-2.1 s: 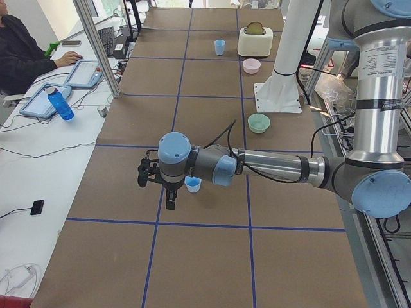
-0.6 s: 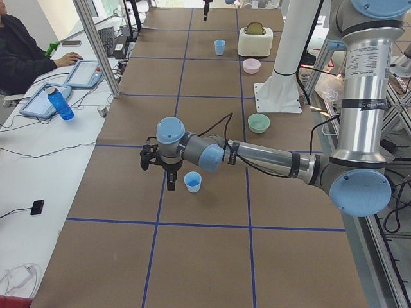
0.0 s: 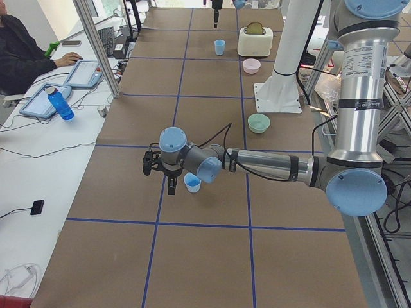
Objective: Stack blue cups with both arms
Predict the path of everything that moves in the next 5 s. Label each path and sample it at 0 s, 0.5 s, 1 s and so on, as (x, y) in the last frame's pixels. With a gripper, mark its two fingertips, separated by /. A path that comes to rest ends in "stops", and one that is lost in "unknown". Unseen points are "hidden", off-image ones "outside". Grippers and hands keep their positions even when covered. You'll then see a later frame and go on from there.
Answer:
light blue cup: (193, 182) (193, 182) (193, 182) (193, 182) (193, 182) (193, 182) (193, 182) (193, 182) (190, 172) (187, 154) (183, 137)
robot's left gripper: (172, 191)/(174, 171) (173, 192)/(175, 173) (174, 191)/(176, 172) (176, 195)/(179, 176) (182, 196)/(184, 177) (187, 198)/(190, 179) (190, 198)/(193, 180) (191, 197)/(193, 183) (191, 184)/(191, 184) (188, 160)/(188, 159) (182, 141)/(182, 141)
robot's right gripper: (214, 28)/(214, 25) (218, 31)/(218, 27) (217, 37)/(217, 33) (215, 38)/(215, 34) (215, 38)/(215, 34) (215, 38)/(215, 34) (215, 38)/(215, 34) (215, 38)/(215, 34) (215, 38)/(215, 34) (216, 39)/(216, 35) (218, 42)/(218, 37)

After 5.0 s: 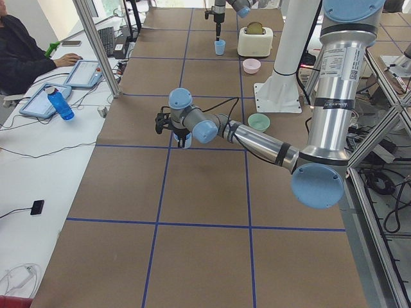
light blue cup: (183, 139) (182, 121) (186, 107) (192, 98) (195, 93) (198, 91) (200, 89) (202, 88) (204, 89) stops
light blue cup: (220, 47) (220, 47) (220, 47) (219, 47) (219, 47) (215, 46) (209, 45) (205, 44) (204, 44) (202, 44) hidden
robot's left gripper: (182, 142)/(182, 142) (180, 125)/(180, 125) (188, 109)/(188, 109) (193, 104)/(193, 104) (195, 98)/(195, 98) (201, 94)/(201, 93) (203, 91)/(203, 91) (203, 92)/(203, 92) (205, 93)/(205, 93) stops
robot's right gripper: (218, 42)/(218, 37) (219, 43)/(219, 39) (220, 44)/(219, 39) (219, 44)/(219, 40) (219, 43)/(219, 43) (218, 43)/(218, 43) (210, 40)/(210, 40) (205, 40)/(205, 40) stops

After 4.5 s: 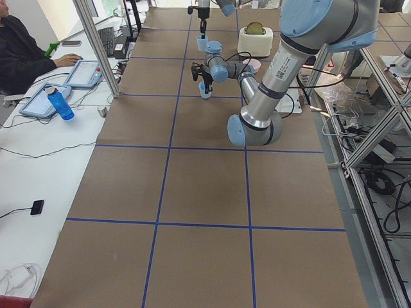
light blue cup: (202, 44) hidden hidden hidden (200, 63) (201, 69) (202, 73) (203, 75) (204, 76) stops
robot's left gripper: (207, 94)/(206, 93) (207, 95)/(206, 91) (207, 93)/(206, 84) (198, 97)/(197, 84) (180, 116)/(183, 101) (171, 131)/(177, 115) (167, 136)/(173, 118) (161, 143)/(167, 123) (165, 152)/(171, 132) (166, 154)/(173, 135) (167, 155)/(173, 135)
robot's right gripper: (203, 39)/(203, 39) (203, 39)/(203, 39) (200, 38)/(200, 38) (197, 42)/(197, 42) (201, 56)/(201, 56) (203, 64)/(203, 64) (204, 69)/(204, 69) (205, 71)/(205, 71) (205, 72)/(205, 71) (205, 73)/(205, 73) (206, 75)/(206, 74)

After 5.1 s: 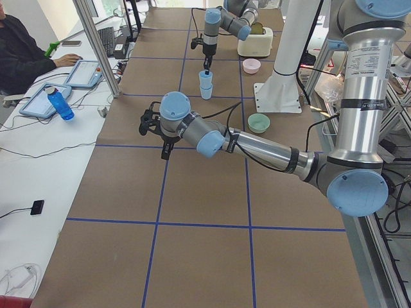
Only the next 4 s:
light blue cup: (205, 80) (206, 83) (206, 86) stops
robot's left gripper: (167, 155)/(173, 135) (167, 155)/(173, 135) (166, 155)/(173, 135) (167, 154)/(173, 135) (165, 156)/(172, 136) (164, 167)/(171, 146) (164, 173)/(171, 152) (165, 184)/(171, 162) (166, 190)/(172, 168)
robot's right gripper: (207, 75)/(207, 74) (207, 75)/(207, 75) (207, 75)/(207, 75) (203, 75)/(206, 70) (185, 54)/(187, 47) (180, 22)/(180, 16) (189, 11)/(189, 5) stops

